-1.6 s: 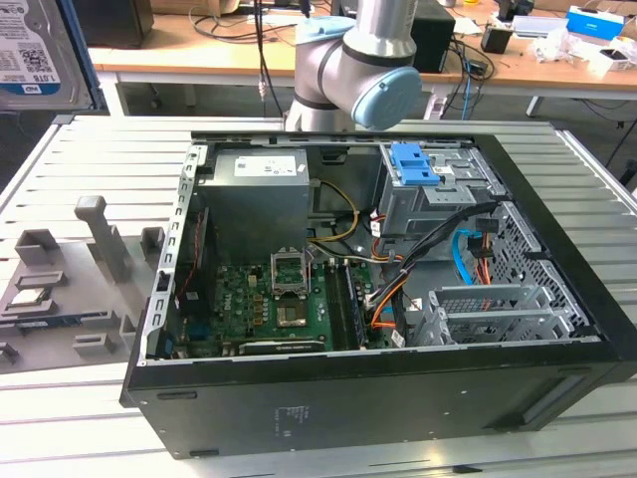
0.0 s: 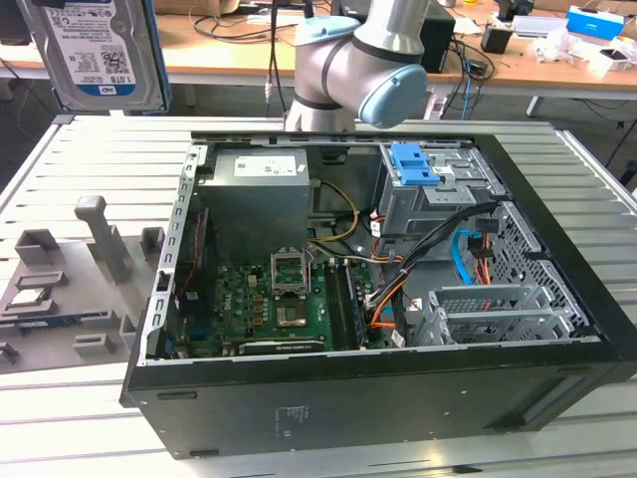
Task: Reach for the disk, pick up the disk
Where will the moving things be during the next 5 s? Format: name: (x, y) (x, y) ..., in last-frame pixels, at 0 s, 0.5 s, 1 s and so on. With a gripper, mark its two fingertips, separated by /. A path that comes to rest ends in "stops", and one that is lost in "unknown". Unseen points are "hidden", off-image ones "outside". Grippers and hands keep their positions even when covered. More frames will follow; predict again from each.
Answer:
hard disk in blue caddy: (94, 30) (117, 30) (141, 30) (165, 30) (190, 30) (209, 31) (234, 31) (262, 31) (288, 31) (314, 32) (340, 33)
black Robotiq gripper: (50, 3)/(64, 0) (77, 4)/(89, 0) (104, 6)/(115, 1) (131, 7)/(141, 1) (159, 8)/(168, 1) (181, 9)/(188, 1) (207, 10)/(213, 1) (236, 11)/(240, 2) (265, 12)/(267, 2) (294, 13)/(295, 3) (323, 14)/(322, 3)

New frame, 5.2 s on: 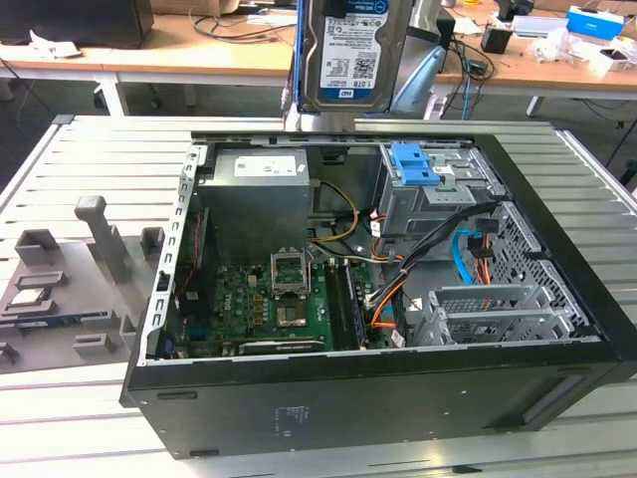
hard disk in blue caddy: (350, 33) (369, 33) (387, 34) (403, 35) (416, 35) (425, 37) (427, 40) (432, 46) (436, 52) (439, 57) (443, 62)
black Robotiq gripper: (334, 14)/(333, 3) (356, 15)/(353, 4) (375, 16)/(372, 4) (394, 17)/(390, 5) (408, 17)/(403, 6) (417, 19)/(412, 7) (420, 22)/(415, 9) (424, 28)/(418, 14) (428, 34)/(422, 20) (432, 38)/(426, 24) (435, 43)/(429, 29)

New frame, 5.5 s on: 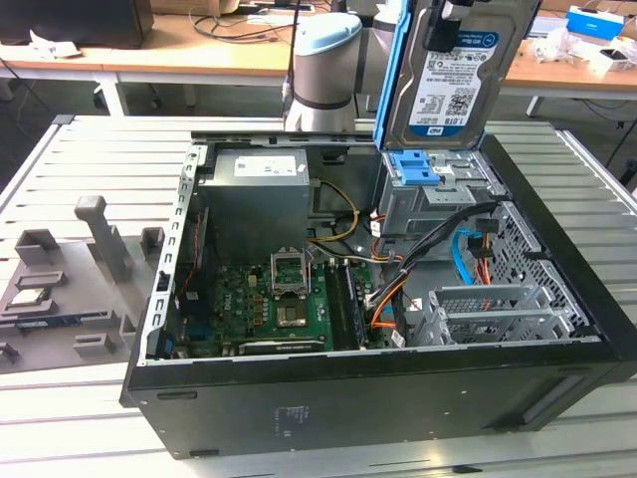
hard disk in blue caddy: (447, 68) (452, 74) (456, 80) (462, 87) (466, 93) (471, 100) (475, 105) (479, 111) (483, 116) (489, 123) (499, 134)
black Robotiq gripper: (439, 49)/(432, 34) (444, 56)/(437, 40) (448, 62)/(441, 46) (454, 69)/(446, 53) (458, 75)/(450, 59) (462, 82)/(454, 65) (466, 88)/(458, 70) (471, 94)/(462, 76) (475, 100)/(466, 82) (481, 107)/(472, 89) (493, 120)/(483, 102)

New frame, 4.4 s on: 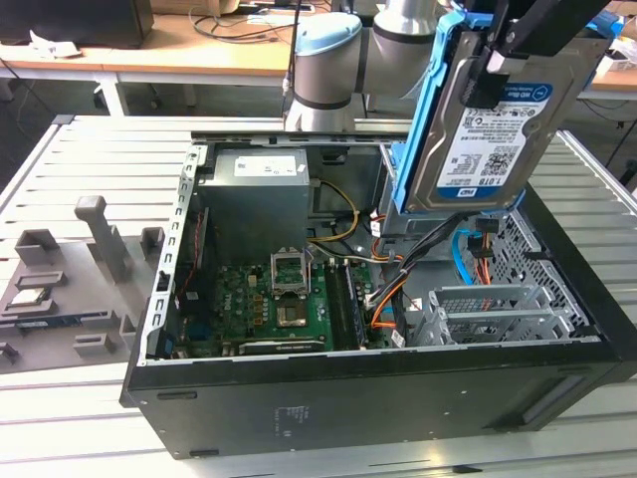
hard disk in blue caddy: (487, 121) (497, 132) (512, 142) (539, 147) (540, 152) (541, 156) (542, 160) (540, 169) (539, 177) (537, 186) (535, 194)
black Robotiq gripper: (479, 105)/(470, 87) (490, 118)/(481, 99) (507, 130)/(497, 111) (537, 135)/(525, 117) (538, 140)/(526, 121) (539, 144)/(528, 125) (540, 149)/(528, 130) (539, 158)/(527, 139) (538, 168)/(526, 148) (537, 177)/(525, 157) (535, 186)/(524, 166)

